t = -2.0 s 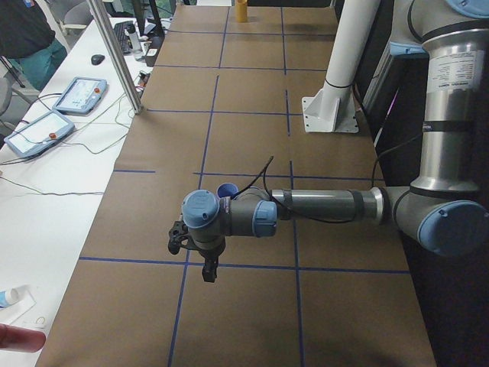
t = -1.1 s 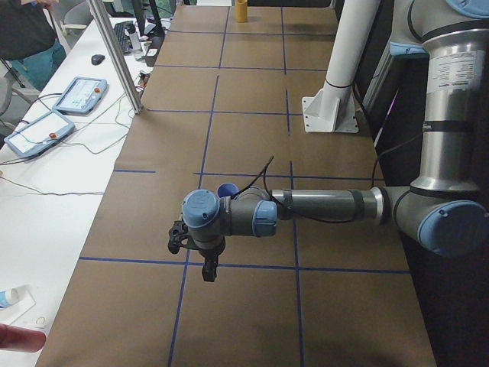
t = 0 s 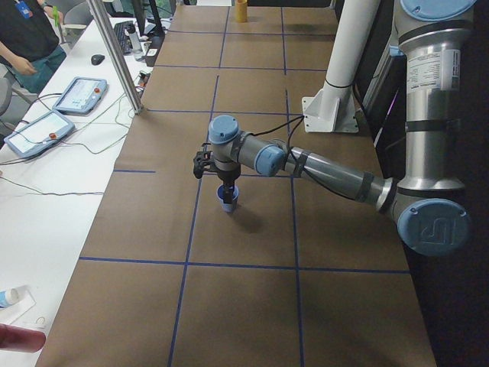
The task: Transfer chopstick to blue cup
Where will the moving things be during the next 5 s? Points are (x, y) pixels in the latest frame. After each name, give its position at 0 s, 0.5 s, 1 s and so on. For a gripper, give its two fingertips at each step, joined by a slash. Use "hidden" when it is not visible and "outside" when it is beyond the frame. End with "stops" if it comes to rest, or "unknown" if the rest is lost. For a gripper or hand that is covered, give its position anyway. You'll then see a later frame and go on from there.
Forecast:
blue cup: (228, 198) (228, 198) (228, 198) (228, 197) (228, 193) (227, 182) (226, 170) (230, 144) (235, 115) (238, 97) (238, 100)
robot's left gripper: (230, 203)/(232, 181) (235, 200)/(237, 179) (229, 210)/(231, 189) (228, 212)/(230, 192) (230, 212)/(232, 193) (231, 208)/(232, 200) (227, 183)/(227, 182) (228, 126)/(228, 125) (239, 100)/(239, 100) (240, 103)/(240, 102) (241, 106)/(240, 105)

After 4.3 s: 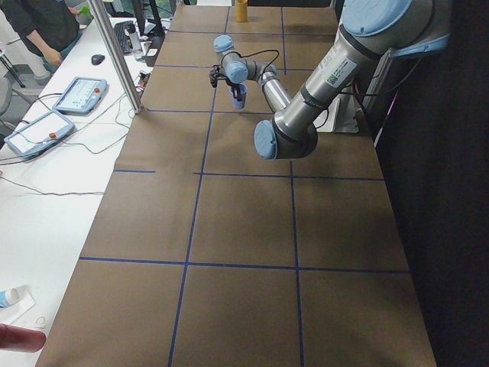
robot's left gripper: (241, 101)/(240, 101) (241, 105)/(240, 104) (240, 109)/(240, 103) (234, 110)/(233, 96) (230, 106)/(228, 91) (227, 112)/(226, 95) (227, 112)/(225, 95) (227, 112)/(226, 95) (228, 113)/(226, 96) stops

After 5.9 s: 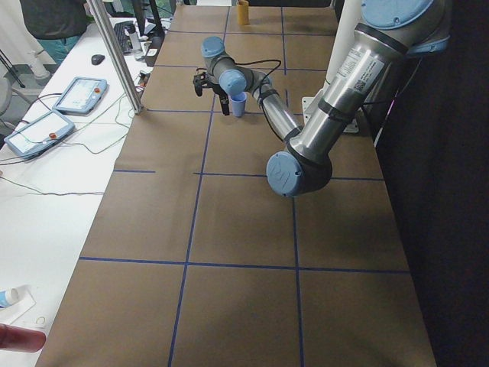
pink chopstick: hidden hidden hidden hidden hidden hidden (219, 26) (222, 39) (229, 62) (232, 79) (234, 87)
robot's left gripper: (228, 115)/(226, 99) (228, 114)/(226, 98) (228, 114)/(226, 97) (229, 117)/(227, 100) (224, 128)/(223, 111) (204, 155)/(209, 137) (190, 180)/(198, 161) (180, 196)/(190, 176) (181, 205)/(191, 184) stops
robot's right gripper: outside outside outside outside outside outside (207, 1)/outside (211, 24)/(211, 23) (216, 46)/(217, 44) (220, 63)/(220, 62) (224, 71)/(224, 70)

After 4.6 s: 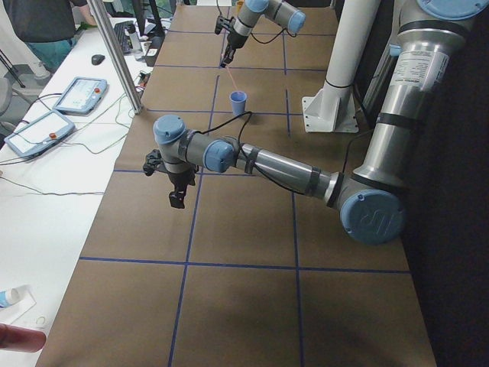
pink chopstick: (233, 82) (235, 88) (233, 92) (230, 94) stops
robot's left gripper: (182, 207)/(192, 186) (182, 208)/(192, 187) (183, 208)/(192, 187) (183, 208)/(192, 188) (184, 215)/(193, 193) (194, 241)/(202, 217) (202, 247)/(209, 222) (203, 249)/(210, 224) (204, 251)/(211, 226) (207, 261)/(213, 234) (215, 271)/(219, 244)
robot's right gripper: (220, 65)/(220, 63) (224, 72)/(224, 70) (223, 74)/(224, 66) (221, 55)/(224, 44) (229, 28)/(228, 17) (227, 9)/(224, 0) outside (241, 3)/outside stops

